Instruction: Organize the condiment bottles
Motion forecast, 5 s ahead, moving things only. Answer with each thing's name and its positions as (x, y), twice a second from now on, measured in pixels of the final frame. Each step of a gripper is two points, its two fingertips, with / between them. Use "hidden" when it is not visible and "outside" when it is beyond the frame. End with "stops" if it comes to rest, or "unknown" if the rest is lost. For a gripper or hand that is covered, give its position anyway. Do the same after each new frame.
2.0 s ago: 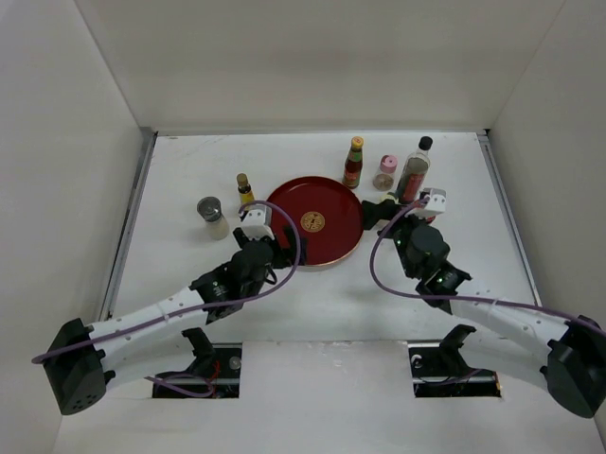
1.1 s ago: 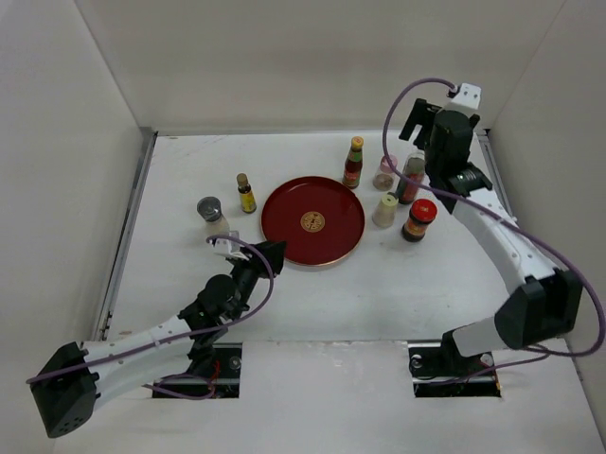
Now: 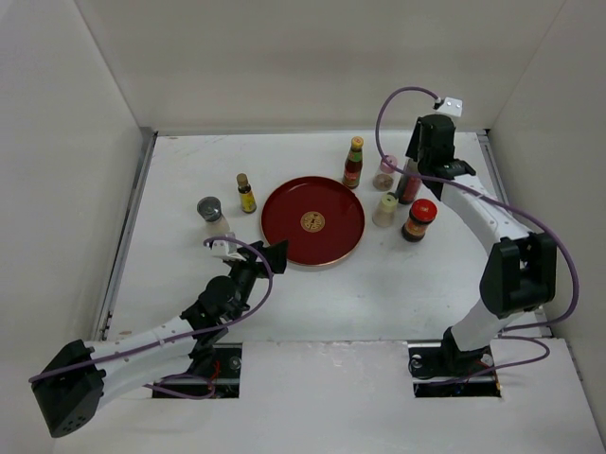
tall dark bottle with black cap: (414, 173) (419, 169) (404, 146) (339, 157) (297, 164) (303, 180) (300, 173) stops
robot's left gripper: (262, 240)/(285, 240) (262, 240)/(285, 240) (258, 240)/(281, 237) (252, 238)/(275, 235) stops
robot's right gripper: (417, 143)/(431, 146) (425, 138)/(437, 141) (410, 102)/(425, 104) (304, 123)/(316, 120) (291, 137)/(302, 134) (294, 142)/(305, 140) (294, 143)/(305, 140) (293, 141)/(322, 137) (349, 127)/(379, 130) (350, 140)/(362, 141) (359, 138)/(371, 138)

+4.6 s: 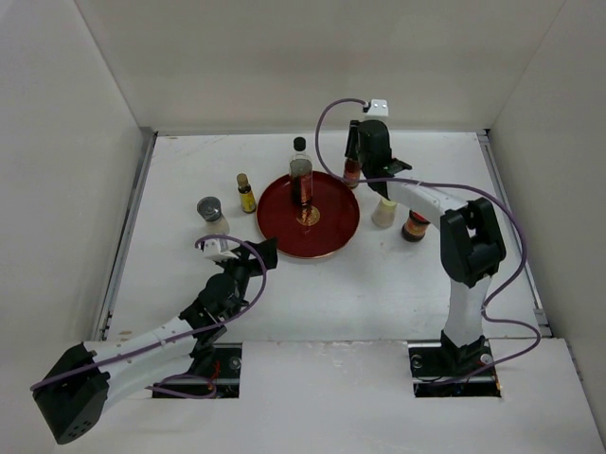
red sauce bottle with yellow cap: (353, 165) (341, 166) (330, 171) (323, 179) stops
pink-capped spice shaker: hidden hidden (385, 173) (385, 173) hidden (385, 173) (383, 166) (366, 167) (343, 183) (343, 193) (342, 196)
robot's right gripper: (351, 140)/(362, 140) (357, 134)/(369, 135) (322, 150)/(334, 149) (313, 154)/(339, 152) (374, 138)/(404, 143) (378, 154)/(401, 157) (388, 158)/(402, 160) (360, 143)/(376, 144) (339, 173)/(355, 173) (338, 181)/(353, 181) (353, 180)/(383, 181)

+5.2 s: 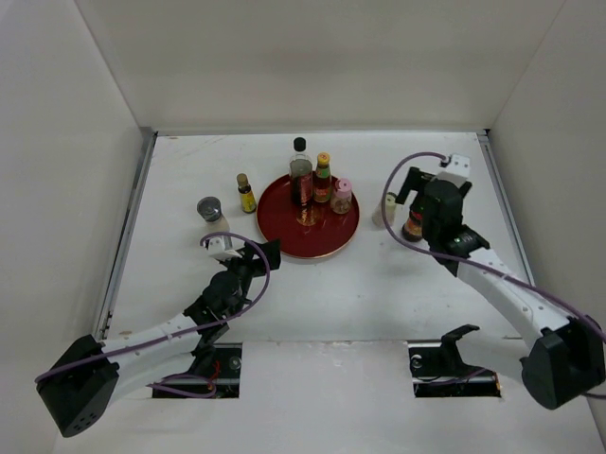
red-lidded sauce jar: (419, 220) (419, 220) (422, 225) (360, 214) (313, 205) stops
cream-capped white shaker: (385, 210) (385, 210) (385, 210) (385, 210) (385, 210) (385, 210) (385, 210) (385, 210) (353, 209) (337, 218) (334, 222)
robot's left gripper: (255, 243)/(277, 238) (256, 244)/(279, 239) (256, 244)/(279, 239) (255, 243)/(278, 238) (254, 242)/(276, 237) (254, 242)/(276, 237) (254, 242)/(277, 237) (255, 244)/(278, 239) (255, 244)/(278, 239) (253, 242)/(276, 237) (241, 232)/(266, 223)
robot's right gripper: (405, 183)/(438, 191) (408, 211)/(439, 220) (413, 218)/(437, 225) (341, 213)/(366, 212) (300, 201)/(323, 196) (298, 191)/(328, 186) (373, 179)/(394, 181) (382, 201)/(402, 203) (362, 196)/(379, 196) (328, 214)/(345, 212) (334, 208)/(364, 206)

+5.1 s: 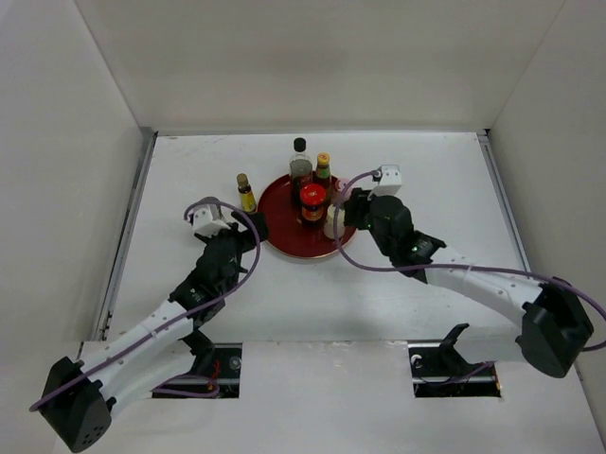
small yellow-label bottle: (246, 194) hidden (246, 194) (246, 194) hidden hidden hidden (282, 198) stops
robot's left gripper: (236, 222)/(260, 212) (233, 185)/(256, 177) (232, 186)/(255, 180) (237, 188)/(249, 185) (237, 182)/(247, 180) (265, 183)/(275, 182) (276, 191)/(286, 190) (263, 197)/(292, 194) (227, 195)/(262, 185) (189, 216)/(220, 201) (199, 213)/(219, 203)
robot's right gripper: (345, 202)/(362, 201) (346, 222)/(366, 221) (350, 214)/(372, 214) (350, 215)/(371, 215) (349, 216)/(371, 216) (349, 216)/(371, 216) (349, 215)/(371, 215) (349, 216)/(371, 215) (348, 215)/(372, 215) (343, 218)/(372, 217) (342, 219)/(371, 218)

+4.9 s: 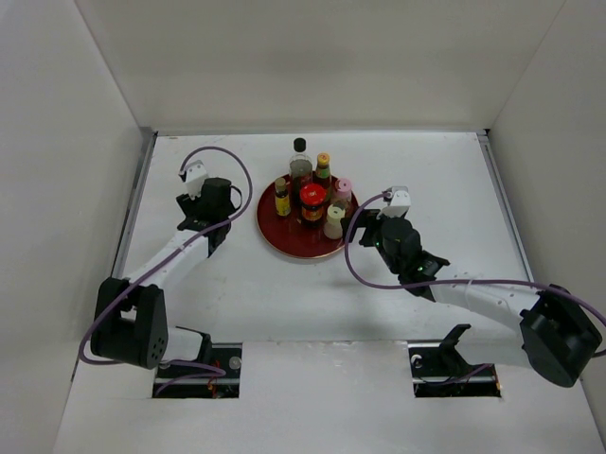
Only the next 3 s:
robot's left gripper: (199, 213)/(218, 204) (228, 206)/(252, 201) (261, 217)/(285, 217) (273, 218)/(296, 218) (265, 220)/(301, 220) (222, 224)/(255, 213) (196, 247)/(224, 226)
robot's right gripper: (342, 219)/(371, 218) (342, 219)/(371, 217) (341, 219)/(370, 218) (340, 219)/(369, 217) (341, 218)/(370, 217) (355, 209)/(385, 211) (354, 215)/(383, 218)

